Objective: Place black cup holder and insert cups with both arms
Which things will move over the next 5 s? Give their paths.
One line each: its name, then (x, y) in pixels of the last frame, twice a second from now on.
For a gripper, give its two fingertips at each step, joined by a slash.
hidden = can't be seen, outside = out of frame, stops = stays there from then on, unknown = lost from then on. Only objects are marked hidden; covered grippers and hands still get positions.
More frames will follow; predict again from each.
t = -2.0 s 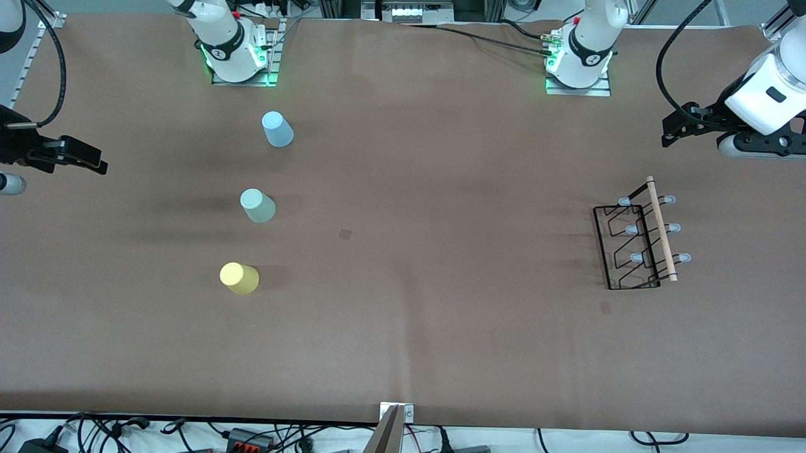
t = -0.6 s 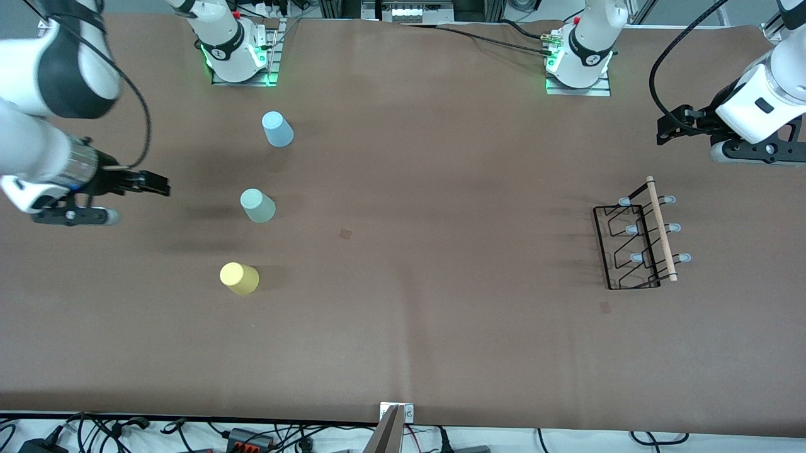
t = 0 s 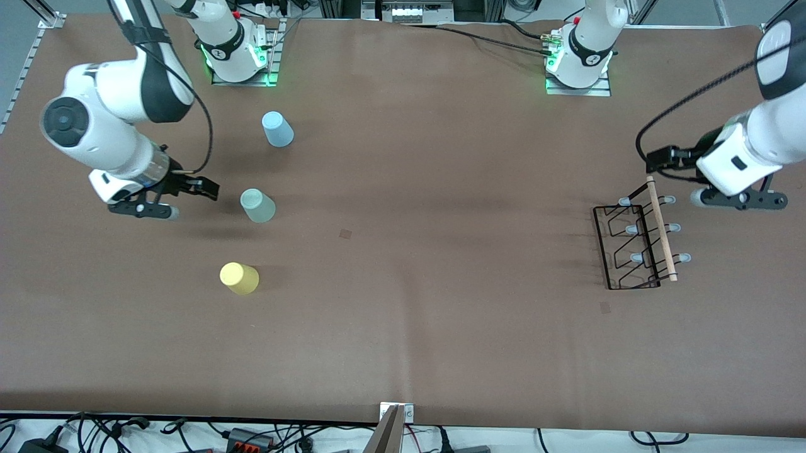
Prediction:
black wire cup holder with wooden handle: (639, 239) (639, 239) (639, 239) (639, 239) (638, 239) (634, 239) (600, 232) (550, 222) (484, 208) (441, 202) (436, 201)
pale green cup: (258, 205) (258, 205) (258, 205) (258, 205) (258, 205) (258, 205) (258, 205) (258, 205) (258, 205) (257, 207) (240, 200)
robot's left gripper: (650, 168)/(696, 170) (659, 214)/(703, 215) (647, 230)/(686, 230) (653, 235)/(678, 235) (657, 237)/(668, 237) (659, 237)/(666, 237) (654, 230)/(661, 231) (571, 221)/(578, 221) (486, 197)/(493, 196) (440, 193)/(446, 193) (434, 193)/(440, 192)
robot's right gripper: (177, 193)/(213, 197) (210, 193)/(245, 195) (221, 201)/(255, 203) (230, 206)/(262, 207) (234, 201)/(266, 203) (237, 202)/(268, 203) (237, 202)/(268, 203) (238, 204)/(269, 206) (238, 205)/(269, 206) (244, 206)/(266, 207) (227, 198)/(251, 199)

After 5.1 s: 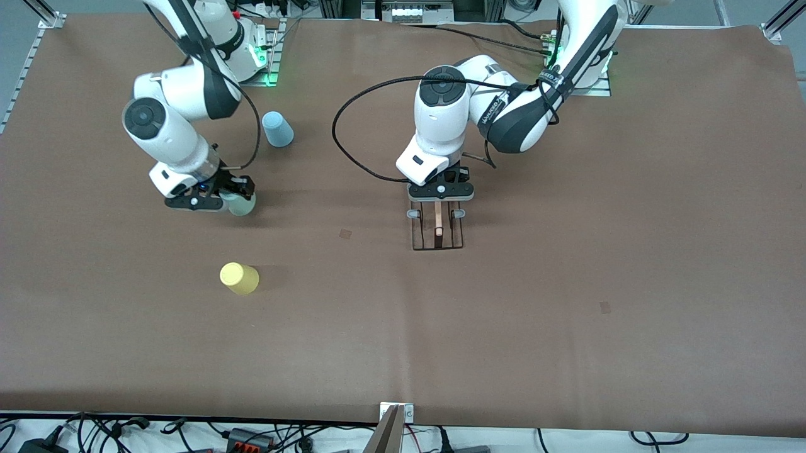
pale green cup: (238, 199) (214, 186) (208, 179) (259, 171) (310, 163) (356, 157) (403, 150) (406, 160) (408, 170) stops
robot's left gripper: (434, 193)/(440, 192) (434, 193)/(441, 193) (428, 189)/(462, 188) (503, 176)/(550, 182) (588, 182)/(639, 191) (622, 158)/(671, 164) (637, 155)/(685, 158) (643, 158)/(693, 161) (649, 146)/(700, 149) stops
robot's right gripper: (224, 197)/(248, 198) (197, 180)/(225, 182) (186, 171)/(216, 172) (235, 166)/(264, 170) (330, 150)/(355, 159) (381, 136)/(405, 145) (396, 143)/(420, 152) (400, 146)/(423, 154) (389, 150)/(422, 162) (287, 195)/(323, 205) (205, 238)/(242, 239)

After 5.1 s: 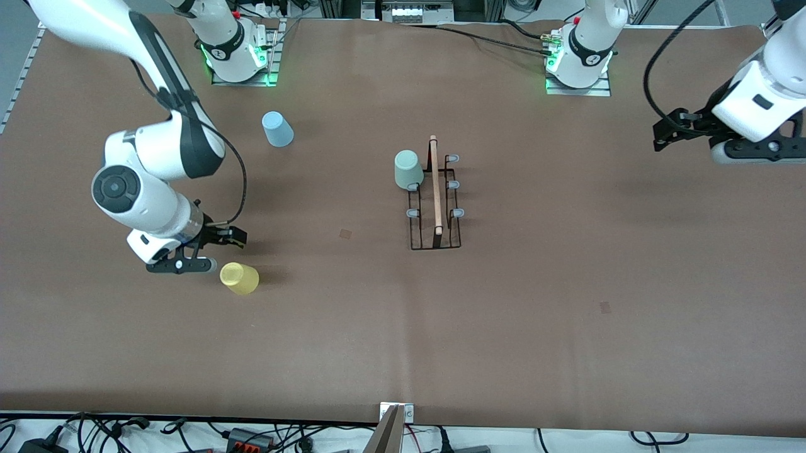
yellow cup: (239, 278) (239, 278) (239, 278) (239, 277) (237, 275) (235, 272) (265, 260) (323, 240) (381, 219) (406, 211) (414, 212)
robot's right gripper: (203, 246)/(240, 245) (210, 263)/(245, 260) (213, 270)/(247, 268) (215, 273)/(249, 270) (217, 278)/(250, 275) (223, 278)/(247, 276) (221, 241)/(248, 240) (322, 200)/(349, 205) (374, 205)/(399, 213) (395, 201)/(420, 209) (401, 200)/(426, 208)

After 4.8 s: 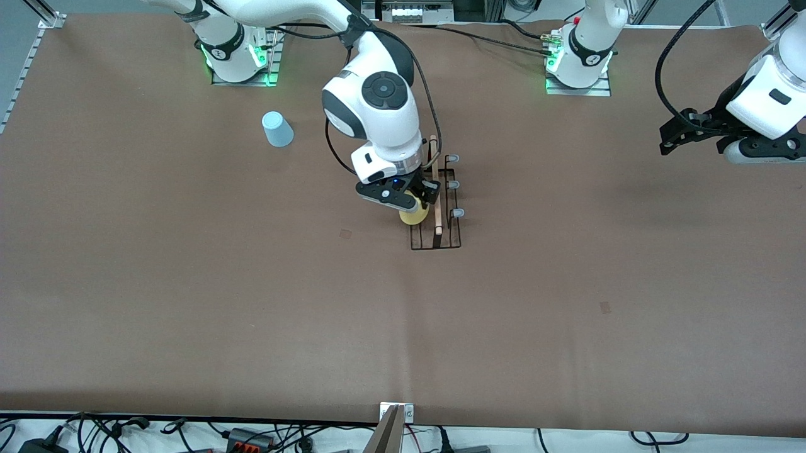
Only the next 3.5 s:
robot's right gripper: (400, 198)/(424, 206) (394, 203)/(428, 214) (287, 219)/(326, 230) (127, 207)/(172, 213) (8, 175)/(54, 187) (16, 169)/(67, 175) (25, 165)/(76, 169) (26, 165)/(77, 169)

